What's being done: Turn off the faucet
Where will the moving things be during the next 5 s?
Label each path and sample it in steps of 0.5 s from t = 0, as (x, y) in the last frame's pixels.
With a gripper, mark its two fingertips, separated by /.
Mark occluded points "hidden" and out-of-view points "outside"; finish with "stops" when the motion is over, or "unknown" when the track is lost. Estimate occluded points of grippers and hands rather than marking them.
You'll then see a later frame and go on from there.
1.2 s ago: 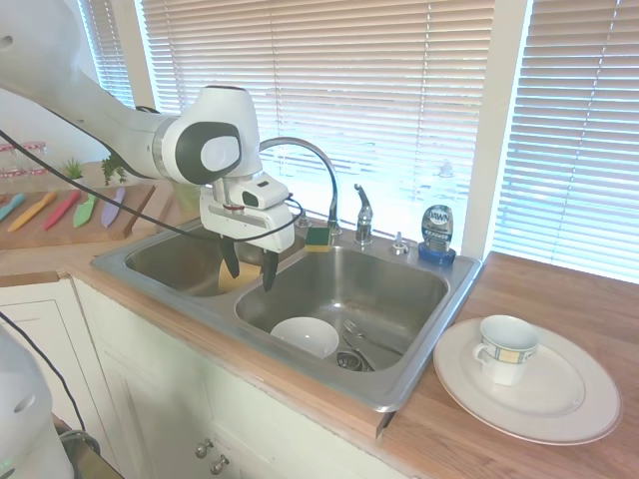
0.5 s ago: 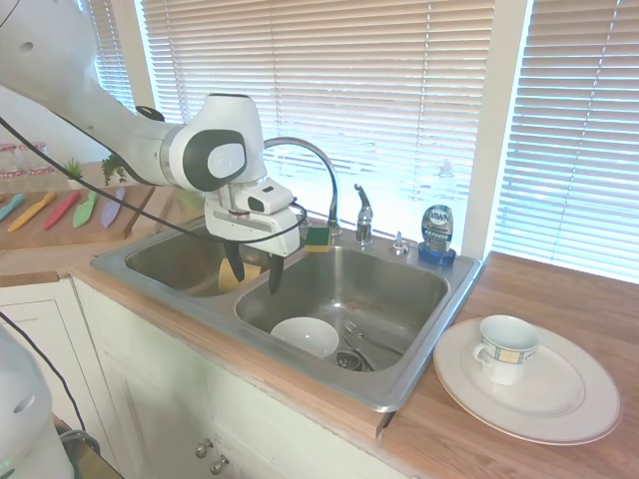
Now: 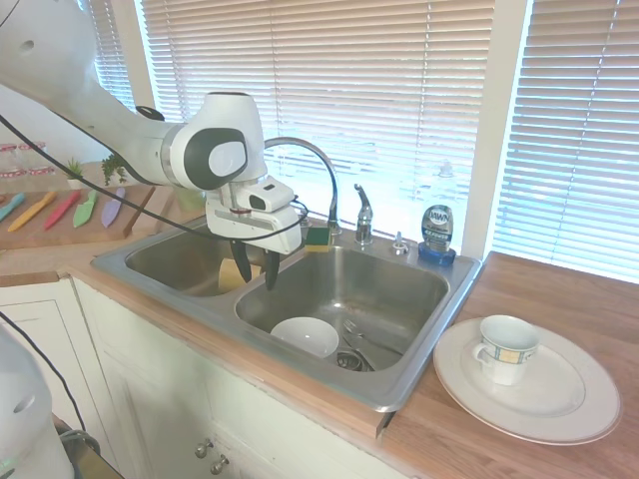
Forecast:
gripper: (273, 286)/(249, 277) (267, 282)/(256, 278) (275, 259)/(275, 259) (328, 213)/(328, 213) (345, 181)/(345, 181) (360, 173)/(360, 173) (364, 183)/(364, 183) (364, 196)/(364, 196) (361, 200)/(361, 200) (353, 200)/(353, 200) (312, 239)/(312, 239)

